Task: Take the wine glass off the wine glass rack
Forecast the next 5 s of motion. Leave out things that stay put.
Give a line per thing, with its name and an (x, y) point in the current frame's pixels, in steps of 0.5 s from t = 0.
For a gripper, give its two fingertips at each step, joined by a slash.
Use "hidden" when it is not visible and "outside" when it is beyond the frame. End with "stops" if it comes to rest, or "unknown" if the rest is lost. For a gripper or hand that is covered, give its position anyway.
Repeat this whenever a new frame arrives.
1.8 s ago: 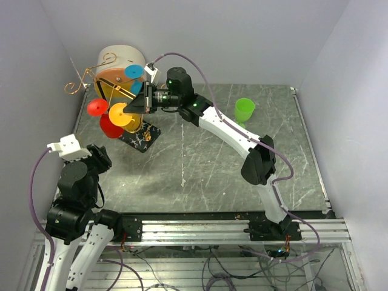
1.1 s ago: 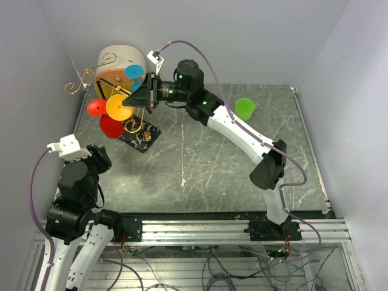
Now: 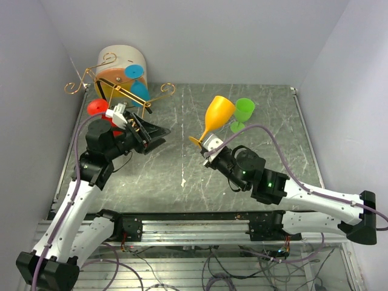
orange plastic wine glass: (215, 118) (203, 121) (192, 124) (190, 129) (186, 137) (174, 146) (169, 144) (170, 143) (173, 136) (244, 55) (266, 90)
robot's left gripper: (164, 140)/(169, 131) (169, 145)/(171, 134) (168, 146)/(171, 136) (170, 145)/(170, 145) (164, 145)/(164, 145) (145, 150)/(145, 150) (139, 148)/(139, 148) (142, 146)/(142, 146) (138, 143)/(143, 141) (112, 140)/(119, 138) (98, 151)/(105, 148)
robot's right gripper: (200, 142)/(200, 141) (183, 149)/(184, 149) (175, 151)/(175, 151) (172, 158)/(176, 152) (205, 168)/(211, 162) (233, 123)/(234, 122) (198, 127)/(204, 120) (188, 134)/(192, 127) (186, 127)/(186, 127) (257, 58)/(258, 59) (280, 97)/(281, 98)

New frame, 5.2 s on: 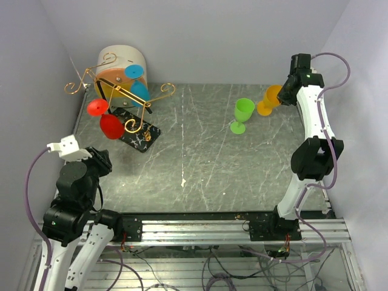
orange plastic wine glass: (270, 99) (262, 116) stops
robot's left gripper: (99, 152)/(105, 150) (96, 153)/(103, 151) (96, 153)/(103, 151) (96, 153)/(102, 151) (88, 157)/(94, 154) (82, 159)/(90, 154) (103, 56)/(116, 49) (105, 67)/(110, 57) (116, 66)/(121, 59) (125, 75)/(130, 69) (129, 73)/(130, 71)
robot's right gripper: (282, 103)/(282, 103) (273, 118)/(274, 119) (268, 115)/(272, 117) (260, 82)/(267, 85) (183, 55)/(188, 56) (168, 60)/(172, 61) (208, 77)/(213, 74) (217, 105)/(222, 102) (216, 108)/(221, 106) stops

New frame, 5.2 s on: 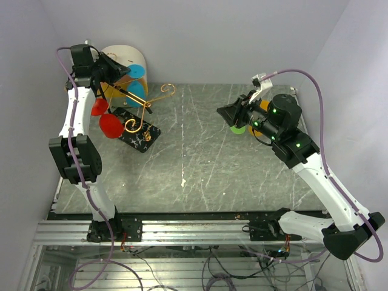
blue plastic wine glass: (136, 85) (137, 84) (143, 83) (135, 84) (124, 87) (120, 73) (111, 49) (128, 61) (143, 92) (146, 105) (147, 110)
robot's left gripper: (130, 71)/(130, 70) (133, 70)/(133, 70) (137, 69)/(137, 69) (129, 70)/(129, 70) (119, 71)/(119, 71) (111, 61)/(111, 61) (99, 38)/(99, 38) (108, 58)/(108, 58) (115, 98)/(115, 98) (117, 116)/(117, 116) (118, 116)/(118, 116)
robot's right gripper: (218, 108)/(223, 106) (218, 109)/(223, 107) (219, 109)/(224, 107) (219, 109)/(224, 107) (219, 108)/(224, 106) (219, 108)/(224, 106) (218, 109)/(223, 107) (200, 117)/(205, 109) (183, 106)/(181, 95) (185, 106)/(177, 95) (184, 112)/(173, 104)

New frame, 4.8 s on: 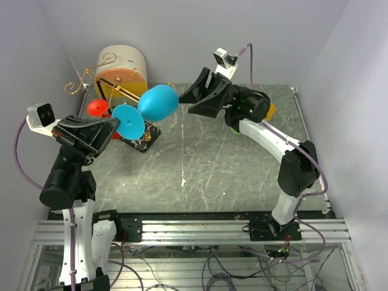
blue plastic wine glass: (147, 110) (150, 110) (168, 95) (204, 74) (235, 89) (244, 120) (243, 132) (244, 133) (241, 134) stops
robot's left gripper: (117, 116)/(117, 116) (118, 116)/(118, 116) (122, 107)/(117, 109) (91, 102)/(97, 100) (90, 119)/(97, 116) (93, 129)/(99, 126) (96, 135)/(103, 132) (97, 136)/(104, 133) (96, 138)/(106, 133) (97, 133)/(108, 128) (98, 102)/(104, 95)
robot's right gripper: (187, 109)/(178, 100) (177, 115)/(169, 109) (180, 120)/(179, 119) (227, 59)/(228, 59) (228, 94)/(229, 94) (236, 123)/(237, 123) (235, 134)/(236, 134) (236, 135)/(237, 135) (232, 133)/(238, 132) (240, 112)/(247, 112) (236, 112)/(243, 112)

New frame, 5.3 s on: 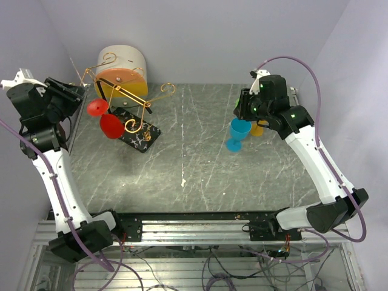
red plastic wine glass: (107, 119) (107, 119) (107, 119) (107, 119) (107, 119) (105, 119) (106, 116) (104, 111) (98, 97) (100, 82) (136, 74)
robot's left gripper: (81, 96)/(86, 88) (89, 118)/(92, 110) (90, 120)/(93, 112) (90, 118)/(92, 110) (92, 113)/(92, 110) (93, 108)/(93, 108) (95, 106)/(95, 106) (95, 100)/(95, 100) (87, 86)/(87, 86) (77, 66)/(77, 66) (99, 43)/(99, 43)
robot's right gripper: (235, 111)/(241, 111) (235, 112)/(241, 111) (234, 112)/(239, 112) (233, 111)/(238, 111) (233, 110)/(238, 110) (233, 110)/(238, 110) (233, 110)/(238, 109) (232, 108)/(236, 108) (232, 108)/(236, 108) (231, 108)/(236, 108) (221, 105)/(224, 104)

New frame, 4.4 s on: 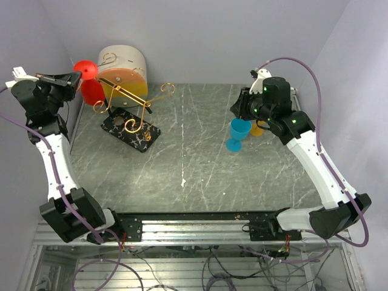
red plastic wine glass: (90, 84) (126, 76) (162, 69) (182, 72) (184, 85) (186, 95) (198, 94) (229, 74) (259, 82) (278, 116) (275, 128)
robot's left gripper: (80, 73)/(80, 73) (82, 46)/(82, 46) (147, 54)/(147, 54) (154, 70)/(154, 70) (152, 88)/(152, 88) (149, 95)/(149, 95) (153, 99)/(153, 99) (163, 101)/(160, 101) (137, 102)/(139, 102) (116, 125)/(119, 125) (112, 139)/(115, 138)
robot's right gripper: (231, 108)/(236, 108) (225, 107)/(229, 107) (216, 104)/(219, 101) (218, 105)/(224, 93) (216, 106)/(217, 89) (213, 109)/(211, 93) (211, 108)/(210, 105) (223, 108)/(223, 107) (263, 72)/(264, 73) (273, 112)/(274, 112) (267, 125)/(268, 125)

